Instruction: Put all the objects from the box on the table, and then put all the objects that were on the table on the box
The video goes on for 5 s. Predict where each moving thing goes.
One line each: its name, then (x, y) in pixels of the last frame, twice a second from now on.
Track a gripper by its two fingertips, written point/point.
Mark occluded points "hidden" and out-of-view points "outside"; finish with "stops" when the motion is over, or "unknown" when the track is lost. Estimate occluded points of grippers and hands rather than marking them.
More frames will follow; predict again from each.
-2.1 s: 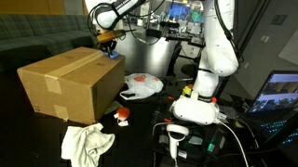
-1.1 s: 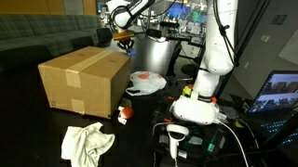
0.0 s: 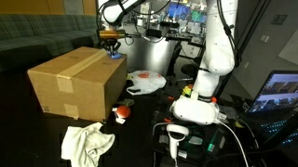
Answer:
blue eraser: (114, 55) (100, 59) (85, 63) (68, 65) (52, 65) (68, 52) (90, 46) (108, 51) (111, 51) hidden hidden
cardboard box: (80, 83) (79, 83) (76, 84) (70, 86) (67, 86) (67, 86) (67, 86) (70, 85) stops
gripper: (113, 56)/(112, 56) (100, 61)/(98, 61) (86, 65)/(84, 65) (69, 67)/(67, 67) (53, 67)/(50, 67) (56, 48)/(54, 48) (91, 46)/(90, 46) (108, 50)/(107, 50) (110, 52)/(109, 52) (119, 61)/(113, 58) (133, 67)/(123, 63)

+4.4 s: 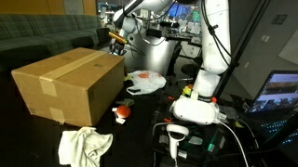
white plastic bag: (145, 82) (145, 82) (145, 82) (145, 82) (145, 82) (144, 84) (144, 82) (145, 78) (145, 75) (149, 63) (146, 46)
gripper: (117, 60)/(112, 57) (130, 65)/(120, 62) (143, 71)/(134, 69) (151, 74)/(142, 72) (152, 79)/(144, 78) (148, 87)/(140, 86) (145, 86)/(141, 86) (143, 83)/(142, 83) (146, 78)/(144, 77) (148, 64)/(147, 64) (147, 46)/(146, 45)

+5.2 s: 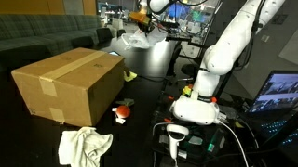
white plastic bag: (144, 39) (124, 27) (103, 17) (84, 21) (70, 43) (69, 54) stops
gripper: (146, 37)/(145, 36) (133, 19)/(131, 18) (107, 13)/(105, 12) (86, 16)/(84, 15) (86, 28)/(79, 27) (95, 29)/(80, 31) (110, 36)/(97, 40) (129, 49)/(119, 54) (141, 64)/(133, 69) (134, 76)/(128, 82) (128, 94)/(123, 101)

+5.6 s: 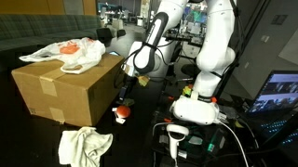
red plush radish with green leaves: (123, 110) (123, 110) (123, 110) (123, 110) (124, 110) (125, 110) (124, 110) (124, 107) (130, 99) (132, 78) (131, 56)
gripper: (126, 98)/(121, 103) (130, 98)/(125, 103) (129, 99)/(125, 104) (126, 101)/(123, 107) (126, 106)/(123, 113) (126, 108)/(121, 114) (124, 110)/(121, 114) (123, 110)/(122, 111) (130, 99)/(129, 100) (134, 78)/(133, 79) (132, 54)/(130, 54)

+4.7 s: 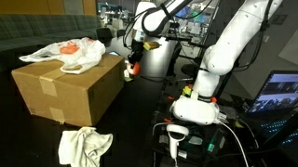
white plastic bag: (70, 55) (70, 55) (70, 55) (67, 54) (64, 54) (60, 54) stops
red plush radish with green leaves: (133, 70) (127, 52) (115, 44) (104, 44) (101, 49) (98, 54) (96, 57) stops
gripper: (134, 69)/(132, 69) (129, 49)/(127, 49) (116, 40)/(114, 40) (101, 39)/(99, 39) (97, 37)/(94, 37) (98, 48)/(95, 48) (94, 57)/(92, 57) (100, 54)/(89, 56) (104, 48)/(89, 50) (107, 48)/(93, 52) (119, 58)/(104, 62)

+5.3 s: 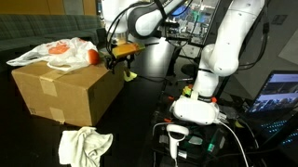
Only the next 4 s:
gripper: (128, 67)/(113, 72) (139, 90)/(126, 98) (139, 112)/(127, 123) (119, 122)/(104, 135) (103, 129)/(86, 144) (98, 132)/(80, 150) (90, 132)/(73, 149) (84, 132)/(66, 149) (86, 136)/(70, 153)

